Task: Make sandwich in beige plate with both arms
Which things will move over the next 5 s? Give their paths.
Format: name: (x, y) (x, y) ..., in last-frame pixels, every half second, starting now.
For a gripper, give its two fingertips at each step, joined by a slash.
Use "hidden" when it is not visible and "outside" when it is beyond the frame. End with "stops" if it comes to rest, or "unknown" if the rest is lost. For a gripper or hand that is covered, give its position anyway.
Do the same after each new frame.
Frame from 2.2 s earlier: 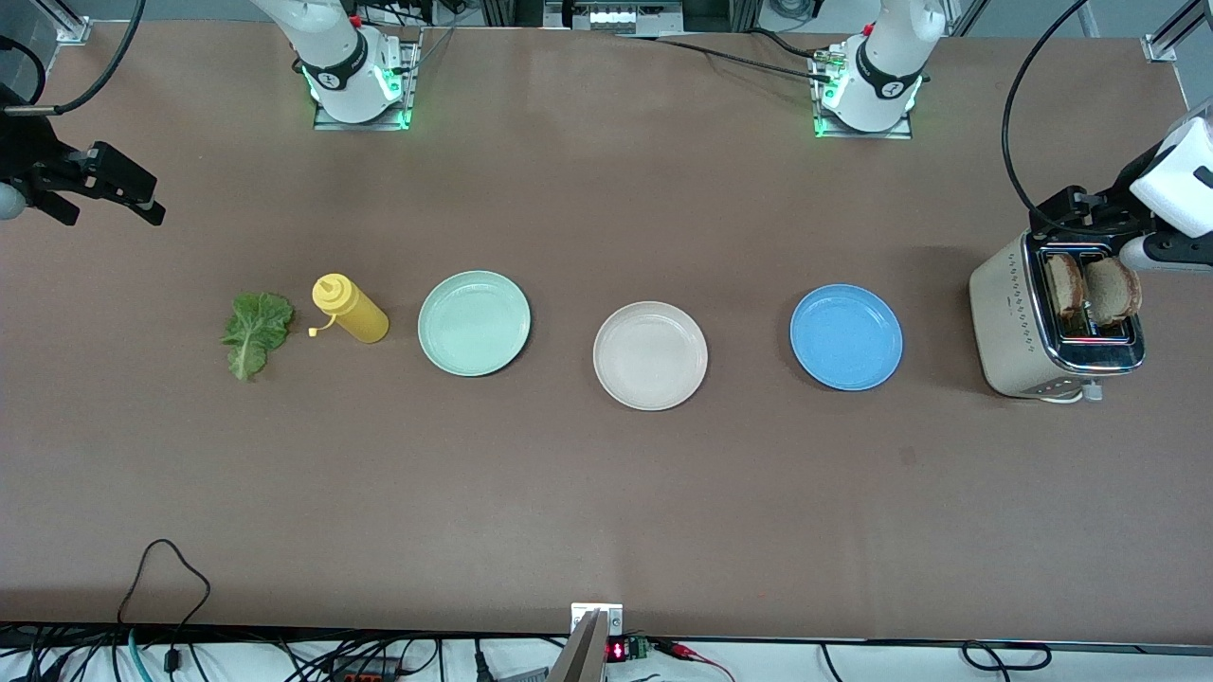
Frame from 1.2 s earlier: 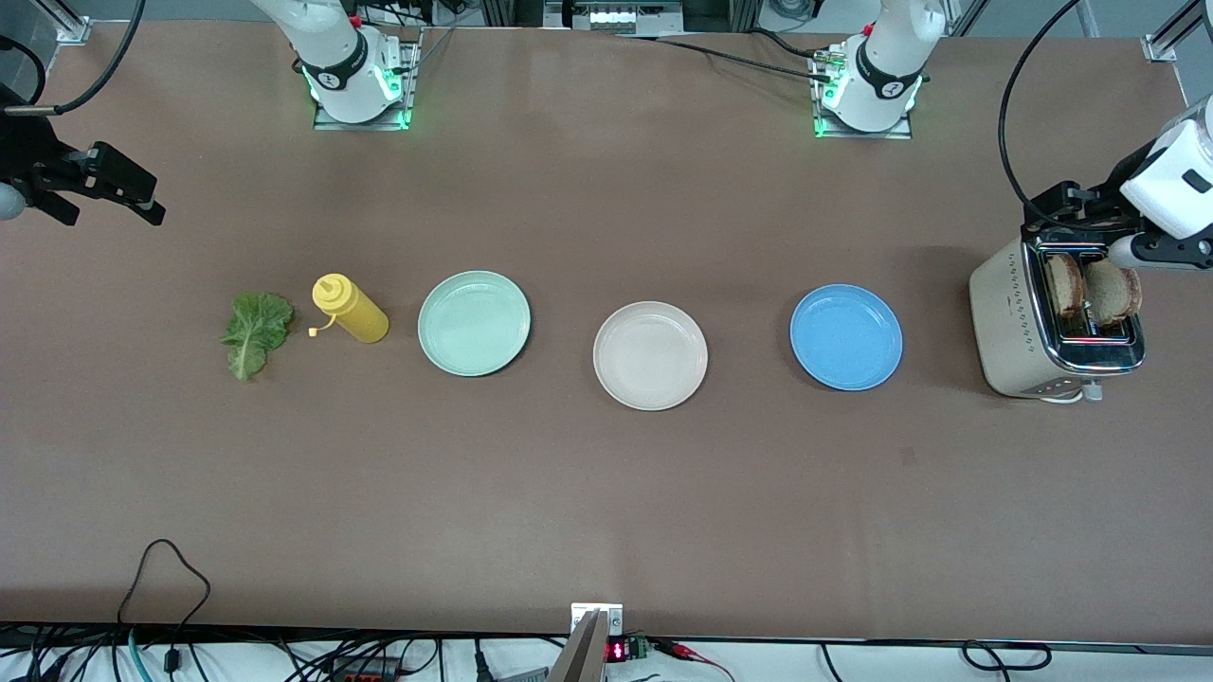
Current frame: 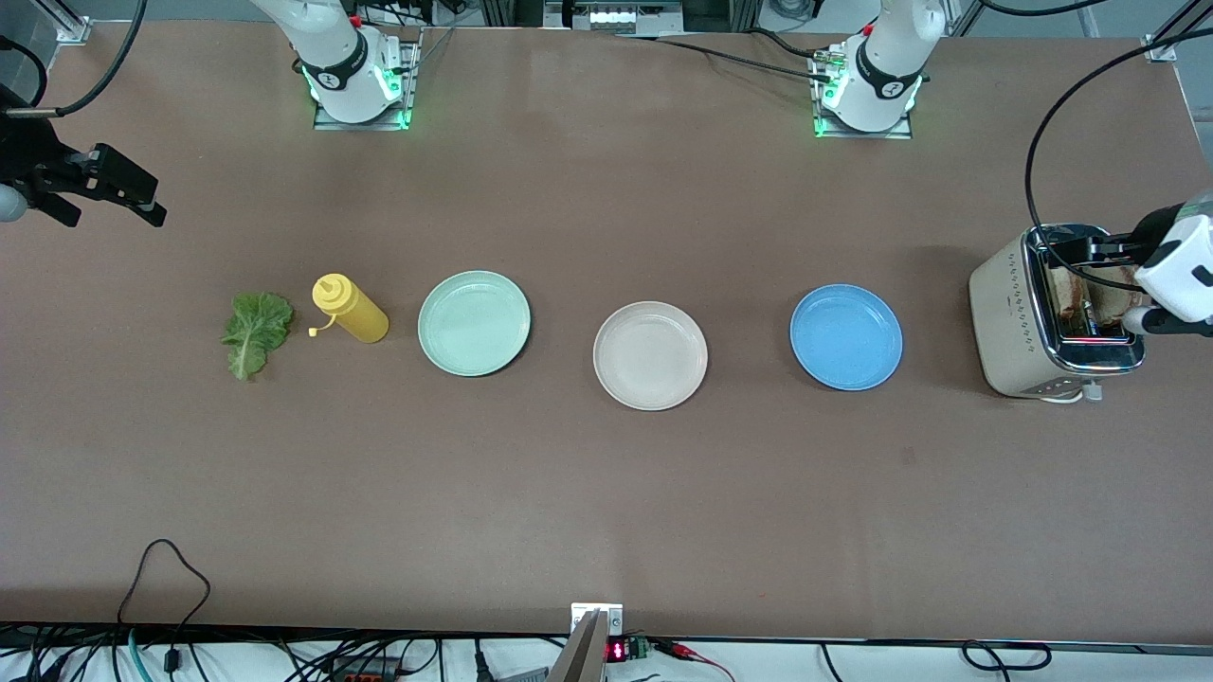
slice of bread: (1065, 286) (1065, 286) (1065, 286) (1066, 287) (1069, 288) (1068, 281) (977, 306) (831, 334) (685, 363) (641, 354) (641, 348)
robot's left gripper: (1053, 260)/(1128, 257) (1056, 284)/(1126, 284) (1045, 290)/(1106, 293) (1051, 285)/(1073, 287) (1070, 275)/(1076, 275) (1090, 263)/(1096, 264) (993, 288)/(999, 290) (805, 304)/(809, 306) (699, 361)/(702, 362) (655, 351)/(658, 352) (657, 344)/(659, 345)
robot's right gripper: (80, 220)/(159, 220) (80, 220)/(159, 220) (80, 220)/(159, 221) (79, 220)/(158, 221) (79, 221)/(158, 222) (79, 222)/(158, 222) (79, 222)/(158, 222) (79, 221)/(158, 222) (81, 223)/(159, 221) (102, 232)/(176, 228) (143, 246)/(209, 225)

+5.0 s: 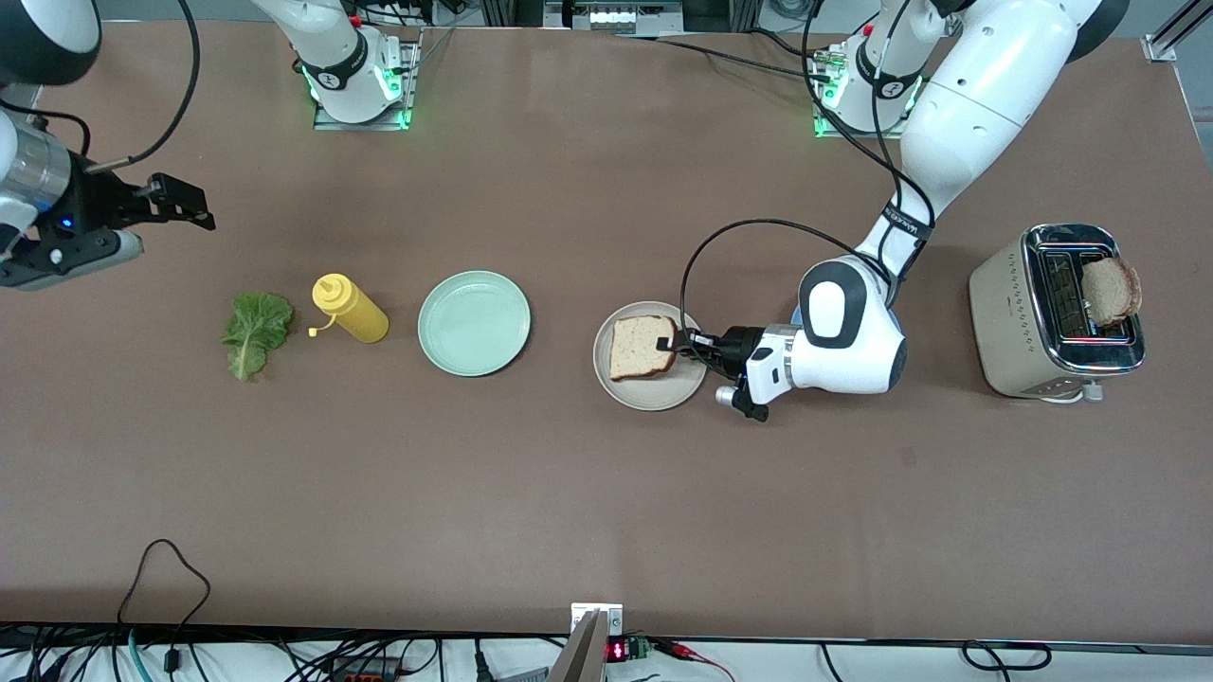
yellow mustard bottle: (351, 309) (351, 309) (351, 309) (351, 309) (351, 309) (353, 307) (355, 306) (357, 307) (356, 314) (354, 333) (384, 357)
robot's left gripper: (657, 344)/(659, 346) (654, 343)/(656, 344) (658, 342)/(677, 355) (714, 334)/(743, 362) (788, 326)/(829, 356) (885, 325)/(944, 355) (975, 296)/(1050, 313) (1027, 272)/(1109, 278) (1020, 240)/(1100, 246) (1006, 234)/(1083, 242) (1005, 234)/(1082, 242)
robot's right gripper: (142, 244)/(208, 224) (179, 283)/(231, 250) (209, 311)/(245, 269) (260, 335)/(282, 287) (303, 340)/(323, 292) (336, 336)/(354, 289) (351, 331)/(367, 284) (364, 332)/(379, 285) (374, 333)/(384, 303) (373, 349)/(380, 326) (396, 379)/(404, 357)

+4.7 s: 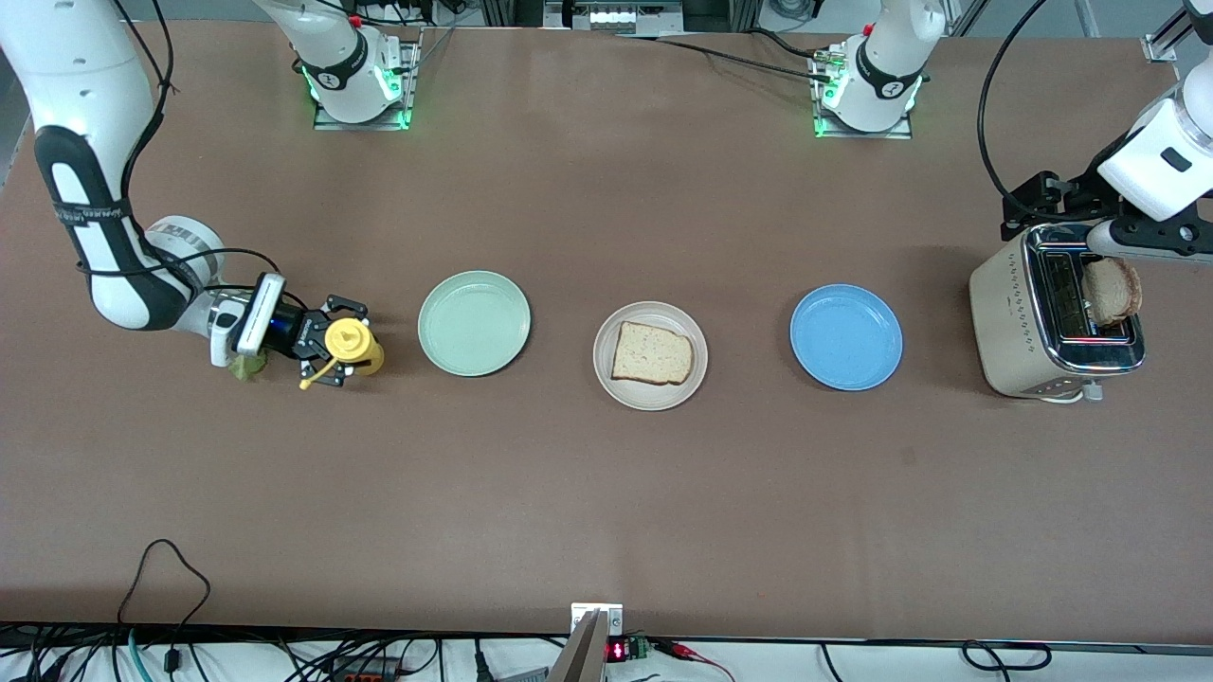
yellow mustard bottle: (354, 345) (406, 366) (455, 379) (493, 363) (530, 347) (561, 335) (570, 331) (579, 328) (573, 336) (512, 348) (427, 360)
robot's right gripper: (377, 365)/(385, 343) (410, 389)/(418, 366) (467, 401)/(476, 378) (517, 383)/(527, 361) (550, 372)/(558, 351) (564, 361)/(568, 342) (574, 356)/(575, 337) (577, 353)/(577, 336) (571, 362)/(573, 345) (534, 376)/(543, 356) (430, 384)/(443, 358)

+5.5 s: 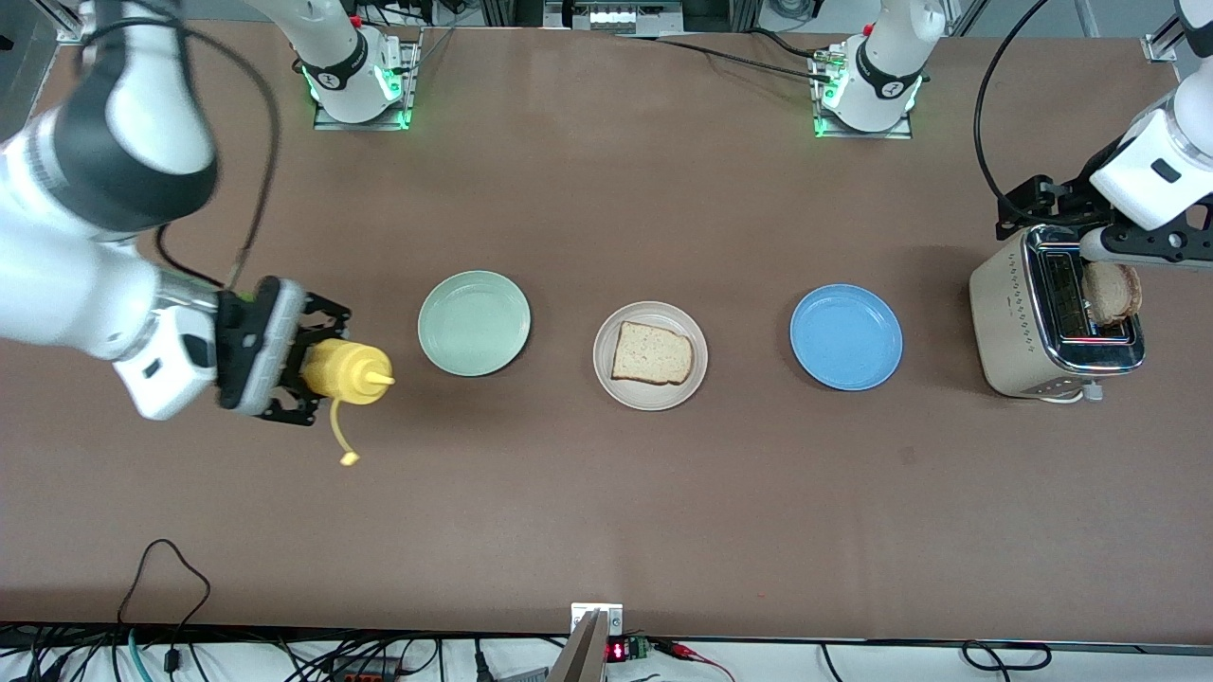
yellow mustard bottle: (347, 371) (299, 350) (279, 325) (317, 314) (336, 314) stops
robot's left gripper: (1000, 234)/(1076, 240) (1004, 239)/(1077, 243) (1055, 252)/(1130, 249) (1058, 254)/(1133, 252) (1028, 254)/(1101, 256) stops
robot's right gripper: (348, 391)/(358, 361) (298, 384)/(304, 354) (312, 341)/(316, 316) (347, 326)/(351, 304) (361, 326)/(366, 305) (357, 333)/(364, 300) (335, 345)/(347, 296) (287, 335)/(298, 287) (218, 341)/(230, 288) (183, 347)/(208, 298) (164, 340)/(207, 312)

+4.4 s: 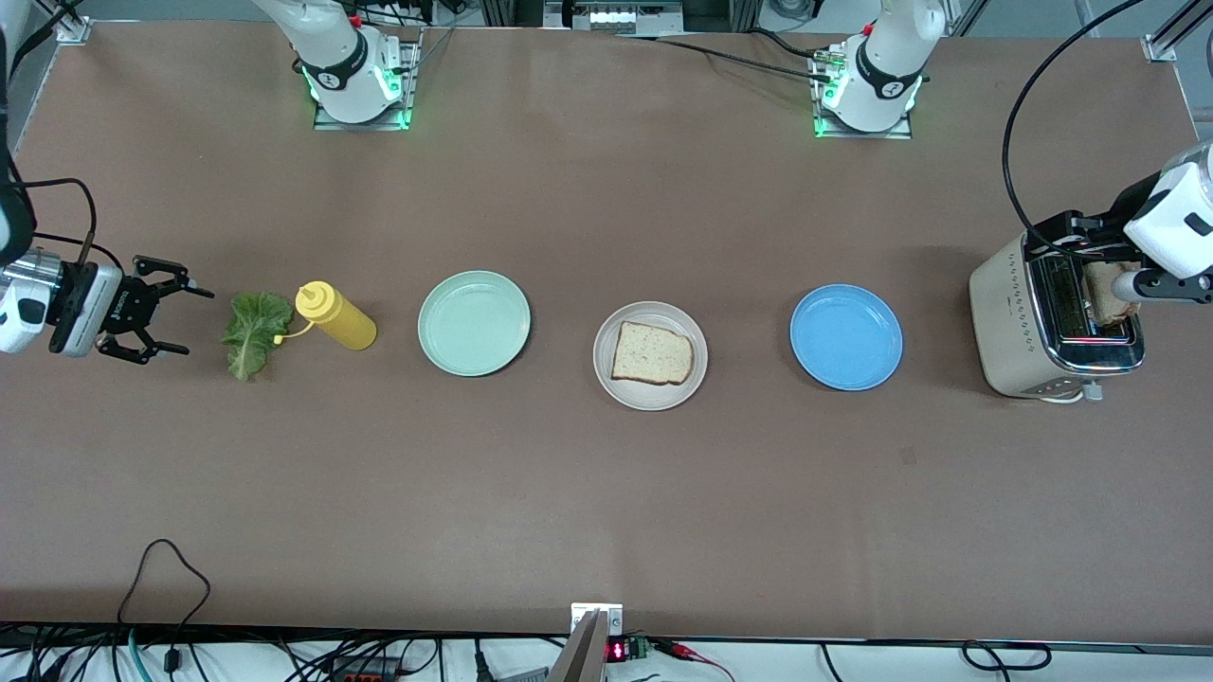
green lettuce leaf: (256, 333) (256, 333) (256, 333) (256, 333) (255, 334) (252, 335) (227, 332) (188, 311) hidden hidden hidden
robot's right gripper: (187, 348)/(210, 297) (163, 343)/(205, 310) (186, 339)/(235, 332) (210, 361)/(259, 357) (222, 365)/(257, 362) (237, 367)/(240, 367) (200, 380)/(203, 379) (159, 357)/(162, 355) (236, 334)/(238, 331) (420, 309)/(421, 306) (568, 341)/(569, 338)

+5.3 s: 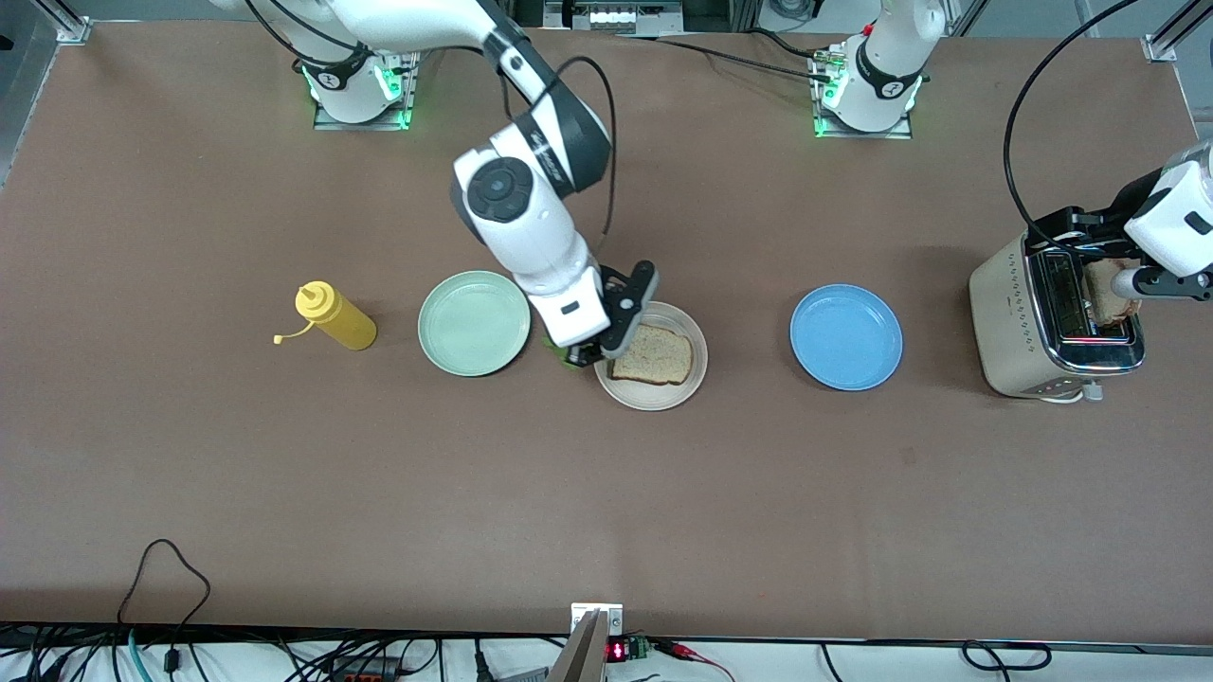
green lettuce leaf: (576, 339) (628, 366) (640, 367) (651, 370) stops
robot's left gripper: (1029, 248)/(1102, 250) (1030, 248)/(1103, 249) (1030, 248)/(1103, 249) (1030, 248)/(1103, 249) (1030, 248)/(1103, 249) (1041, 254)/(1114, 253) (1132, 287)/(1207, 297) (1118, 292)/(1177, 305) (1105, 288)/(1142, 297) (1110, 287)/(1117, 288) (1146, 267)/(1153, 269)
robot's right gripper: (611, 354)/(612, 351) (656, 381)/(657, 379) (677, 371)/(678, 368) (676, 378)/(694, 357) (634, 373)/(674, 330) (491, 396)/(547, 356) (359, 387)/(427, 361) (216, 360)/(290, 351) (125, 320)/(202, 318) (102, 272)/(178, 277) (116, 238)/(190, 242)

